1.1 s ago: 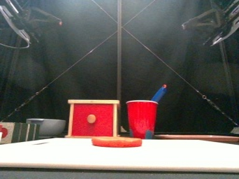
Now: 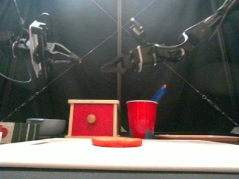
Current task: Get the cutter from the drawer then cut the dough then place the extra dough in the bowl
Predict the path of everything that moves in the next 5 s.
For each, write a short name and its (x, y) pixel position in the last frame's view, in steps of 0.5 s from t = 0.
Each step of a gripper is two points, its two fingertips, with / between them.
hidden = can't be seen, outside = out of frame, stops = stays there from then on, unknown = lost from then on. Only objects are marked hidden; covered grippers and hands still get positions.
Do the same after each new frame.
left gripper: (81, 60)/(80, 62) (95, 77)/(87, 95) (98, 92)/(87, 110) (98, 104)/(86, 121) (100, 108)/(87, 126) (101, 113)/(88, 130) (100, 116)/(91, 128) (98, 117)/(92, 126) (97, 117)/(91, 126) (97, 118)/(90, 126) (96, 118)/(89, 127)
right gripper: (101, 69)/(102, 71) (86, 98)/(87, 99) (86, 99)/(87, 100) stops

